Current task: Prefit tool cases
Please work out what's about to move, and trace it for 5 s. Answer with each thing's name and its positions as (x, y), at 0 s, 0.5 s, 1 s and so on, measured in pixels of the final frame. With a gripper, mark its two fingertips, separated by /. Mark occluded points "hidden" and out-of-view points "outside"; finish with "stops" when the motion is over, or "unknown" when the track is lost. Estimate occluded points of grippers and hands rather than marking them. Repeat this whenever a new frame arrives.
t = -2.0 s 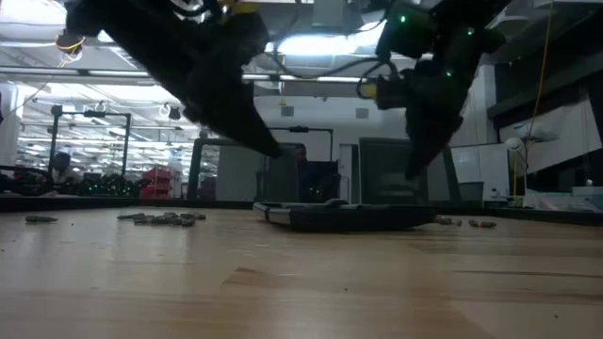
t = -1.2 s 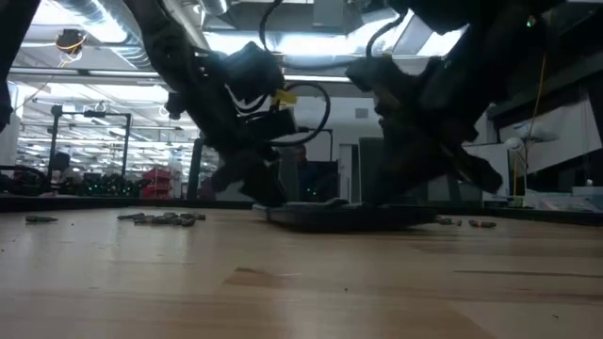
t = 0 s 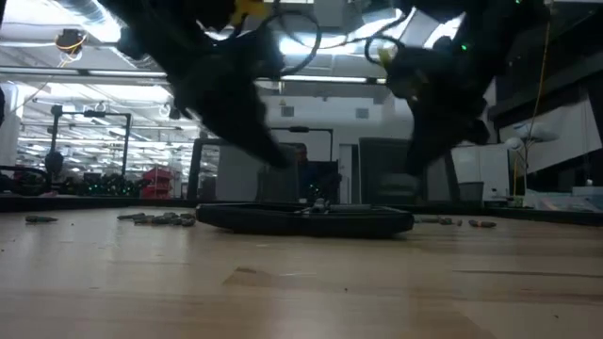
black plastic tool case: (304, 219) (317, 220) (319, 221) (320, 221) (318, 222) (317, 222) (317, 222) (317, 222) (335, 221) (342, 220) (345, 219)
robot's left gripper: (282, 167)/(282, 167) (300, 217)/(300, 217) (300, 221)/(300, 221) (301, 221)/(301, 221) (304, 219)/(304, 219) (314, 168)/(314, 168) (278, 103)/(278, 103) (204, 199)/(204, 199) (236, 229)/(236, 229) (277, 206)/(277, 206) (251, 139)/(251, 139)
robot's right gripper: (407, 171)/(407, 171) (369, 161)/(369, 161) (386, 184)/(386, 184) (387, 203)/(387, 203) (331, 170)/(331, 170) (360, 171)/(360, 171) (344, 189)/(344, 189) (333, 190)/(333, 190) (344, 218)/(344, 218) (376, 217)/(376, 217) (347, 176)/(347, 176)

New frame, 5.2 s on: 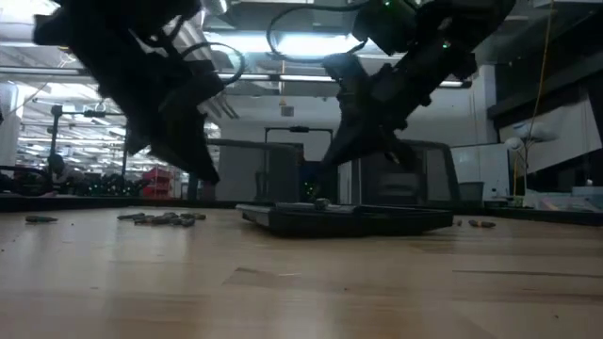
black plastic tool case: (345, 219) (346, 219) (371, 209) (372, 217) (375, 218) (366, 219) (324, 220) (317, 222) (332, 224) (346, 225) (354, 227)
robot's left gripper: (217, 178)/(217, 178) (240, 227)/(240, 227) (289, 213)/(289, 213) (276, 180)/(276, 180) (296, 188)/(296, 188) (304, 223)/(304, 223) (308, 228)/(308, 228) (311, 175)/(311, 175) (239, 166)/(239, 166) (265, 213)/(265, 213) (296, 178)/(296, 178)
robot's right gripper: (323, 161)/(323, 161) (342, 188)/(342, 188) (358, 196)/(358, 196) (363, 200)/(363, 200) (364, 201)/(364, 201) (357, 204)/(357, 204) (302, 177)/(302, 177) (323, 151)/(323, 151) (355, 147)/(355, 147) (366, 175)/(366, 175) (374, 137)/(374, 137)

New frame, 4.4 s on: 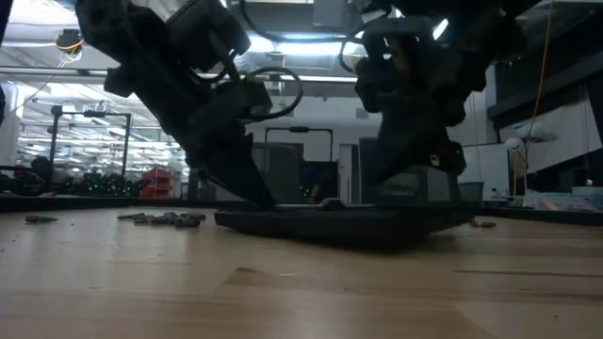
black plastic tool case: (345, 225) (352, 227) (360, 228) (365, 229) (362, 224) (358, 220) (364, 225) (370, 230) (373, 234) (373, 234) (401, 227)
robot's left gripper: (261, 216)/(261, 216) (294, 180)/(294, 180) (246, 179)/(246, 179) (249, 199)/(249, 199) (263, 218)/(263, 218) (265, 216)/(265, 216) (267, 207)/(267, 207) (273, 173)/(273, 173) (280, 161)/(280, 161) (274, 167)/(274, 167) (276, 166)/(276, 166)
robot's right gripper: (365, 173)/(365, 173) (372, 157)/(372, 157) (341, 175)/(332, 173) (374, 176)/(345, 175) (369, 209)/(347, 206) (343, 208)/(341, 208) (314, 156)/(313, 156) (369, 100)/(369, 100) (452, 131)/(452, 131) (457, 215)/(457, 215) (402, 219)/(402, 219)

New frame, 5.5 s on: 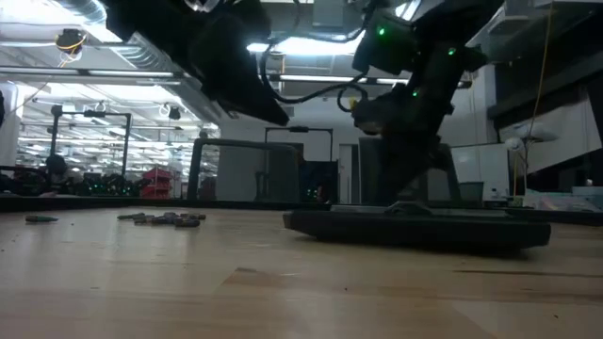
black plastic tool case: (416, 228) (416, 228) (416, 228) (425, 227) (434, 226) (437, 226) (437, 226) (411, 226) (397, 226) stops
robot's left gripper: (286, 121)/(286, 121) (299, 106)/(299, 106) (340, 159)/(340, 159) (315, 210)/(315, 210) (291, 219)/(291, 219) (320, 139)/(320, 139) (357, 187)/(357, 187) (327, 213)/(327, 213) (325, 172)/(325, 172) (342, 208)/(342, 208) (347, 213)/(347, 213)
robot's right gripper: (376, 199)/(376, 199) (418, 154)/(418, 154) (469, 182)/(469, 182) (482, 184)/(482, 184) (484, 164)/(484, 164) (472, 169)/(472, 169) (460, 175)/(460, 175) (428, 160)/(428, 160) (396, 167)/(396, 167) (394, 191)/(394, 191) (394, 200)/(394, 200)

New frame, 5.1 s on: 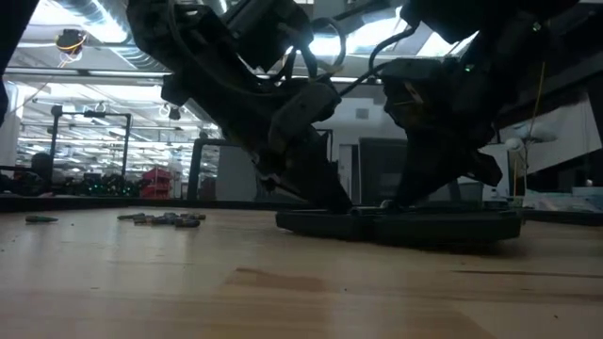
black plastic tool case: (399, 226) (364, 223) (315, 220) (312, 218) (314, 219) (320, 219) (325, 219) (326, 202) (325, 178) (334, 180) (351, 204)
robot's left gripper: (346, 214)/(346, 214) (345, 213)/(345, 213) (347, 211)/(347, 211) (346, 146)/(346, 146) (269, 201)/(269, 201) (269, 205)/(269, 205) (275, 213)/(275, 213) (278, 208)/(278, 208) (277, 207)/(277, 207) (284, 197)/(284, 197) (294, 84)/(294, 84)
robot's right gripper: (395, 201)/(395, 201) (387, 201)/(387, 201) (313, 151)/(313, 151) (340, 162)/(340, 162) (321, 156)/(323, 158) (307, 175)/(317, 180) (311, 203)/(318, 205) (323, 230)/(324, 230) (309, 143)/(310, 145) (332, 137)/(333, 138) (351, 162)/(352, 162)

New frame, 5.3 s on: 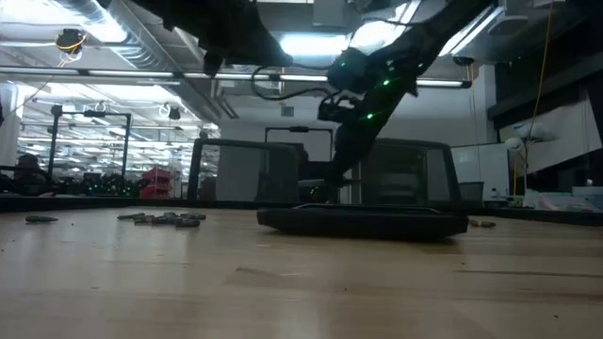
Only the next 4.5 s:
robot's left gripper: (289, 62)/(289, 62) (283, 73)/(283, 73) (279, 81)/(279, 81) (260, 123)/(260, 123) (245, 175)/(245, 175) (230, 131)/(230, 131) (214, 57)/(214, 57) (184, 43)/(184, 43) (188, 55)/(188, 55) (196, 60)/(196, 60)
robot's right gripper: (325, 178)/(325, 178) (290, 192)/(291, 192) (294, 191)/(295, 190) (400, 159)/(400, 160) (464, 221)/(464, 221) (422, 220)/(422, 220) (442, 217)/(442, 217) (425, 184)/(425, 184) (363, 166)/(363, 166) (420, 102)/(420, 102)

